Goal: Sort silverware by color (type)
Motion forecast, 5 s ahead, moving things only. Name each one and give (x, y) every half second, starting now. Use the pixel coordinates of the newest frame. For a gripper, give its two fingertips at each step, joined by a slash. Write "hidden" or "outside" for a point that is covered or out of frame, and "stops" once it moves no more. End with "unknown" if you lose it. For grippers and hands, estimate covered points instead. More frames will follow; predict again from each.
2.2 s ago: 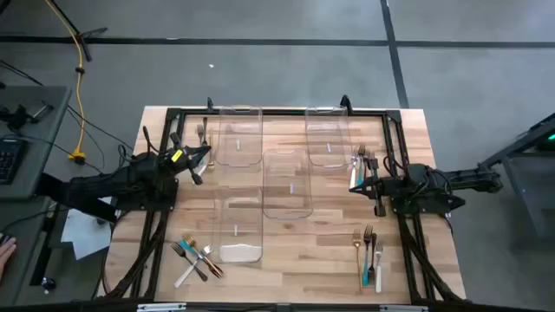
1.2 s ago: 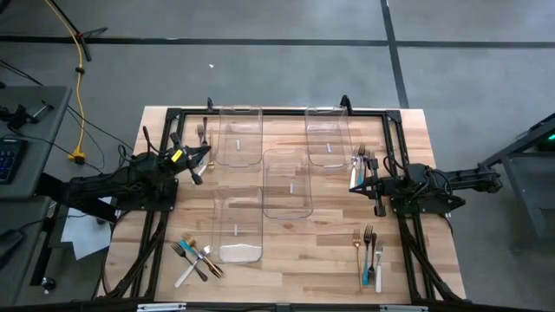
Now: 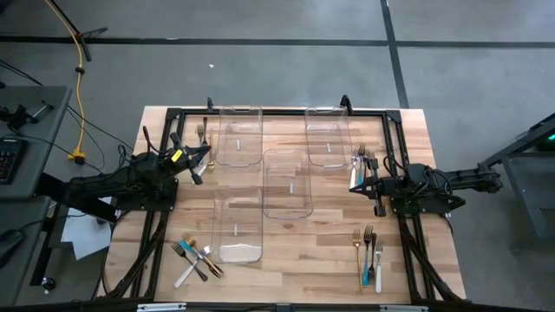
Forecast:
robot's right gripper: (350, 191)/(350, 191) (350, 191)/(350, 191) (350, 191)/(350, 191) (350, 191)/(350, 191) (350, 191)/(350, 191) (350, 191)/(350, 191) (353, 188)/(353, 188) (363, 159)/(363, 159) (360, 162)/(360, 162) (360, 153)/(360, 153) (347, 154)/(347, 154)

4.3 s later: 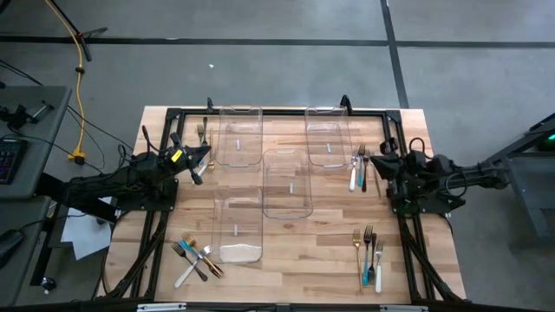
robot's left gripper: (211, 147)/(211, 147) (211, 146)/(211, 146) (210, 138)/(213, 142) (192, 168)/(199, 174) (193, 179)/(200, 185) (196, 176)/(202, 183) (196, 176)/(202, 182) (195, 177)/(201, 183) (195, 181)/(198, 185) (193, 184)/(194, 185) (188, 180)/(189, 180)
robot's right gripper: (370, 157)/(370, 157) (350, 153)/(350, 153) (345, 155)/(345, 155) (344, 157)/(344, 157) (343, 159)/(343, 159) stops

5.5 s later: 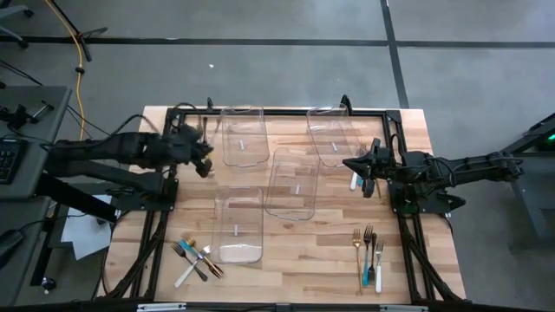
white-handled fork: (213, 139) (246, 156) (265, 171) (283, 180) (285, 180) (289, 179) (310, 172) (327, 160) (333, 144) (330, 141) (328, 145)
robot's left gripper: (214, 146)/(214, 147) (249, 163)/(250, 164) (269, 175)/(269, 176) (286, 183)/(286, 184) (286, 183)/(286, 185) (284, 183)/(285, 187) (260, 166)/(261, 170) (248, 161)/(249, 164) stops
robot's right gripper: (343, 161)/(343, 161) (327, 166)/(328, 161) (302, 178)/(303, 166) (283, 185)/(285, 172) (282, 180)/(284, 171) (282, 179)/(282, 177) (309, 167)/(310, 165) (320, 158)/(322, 156) (331, 131)/(332, 130) (330, 144)/(331, 144) (329, 147)/(331, 146)

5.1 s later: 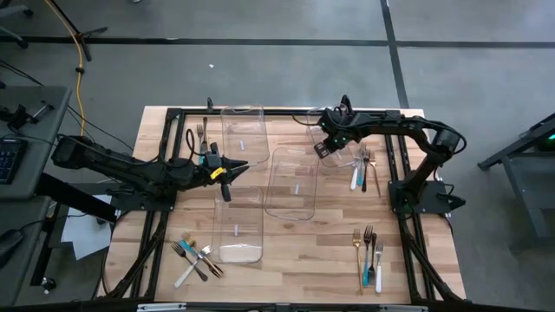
robot's right gripper: (328, 148)/(332, 146) (331, 143)/(337, 138) (322, 154)/(326, 148) (318, 180)/(319, 171) (318, 181)/(319, 172) (346, 220)/(349, 214) (385, 268)/(387, 259) (387, 276)/(388, 266) (382, 271)/(383, 262) (373, 262)/(373, 254) (386, 259)/(388, 250)

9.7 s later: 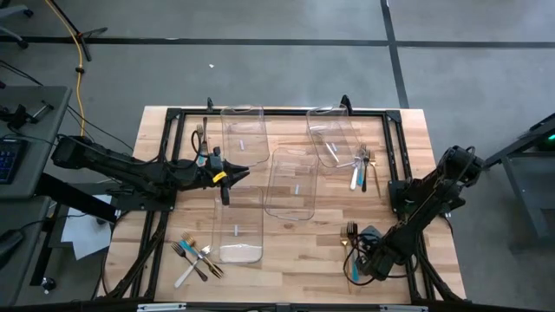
white-handled fork: hidden hidden hidden (365, 257) (365, 256) (364, 256) (363, 256) (365, 255) hidden hidden (378, 250)
robot's right gripper: (373, 257)/(377, 255) (375, 256)/(376, 255) (375, 256)/(376, 255) (375, 254)/(376, 253) (373, 250)/(373, 250) (365, 250)/(368, 249) (364, 247)/(374, 246) (368, 250)/(375, 249) (370, 247)/(374, 243) (371, 246)/(374, 242) (373, 242)/(374, 241)

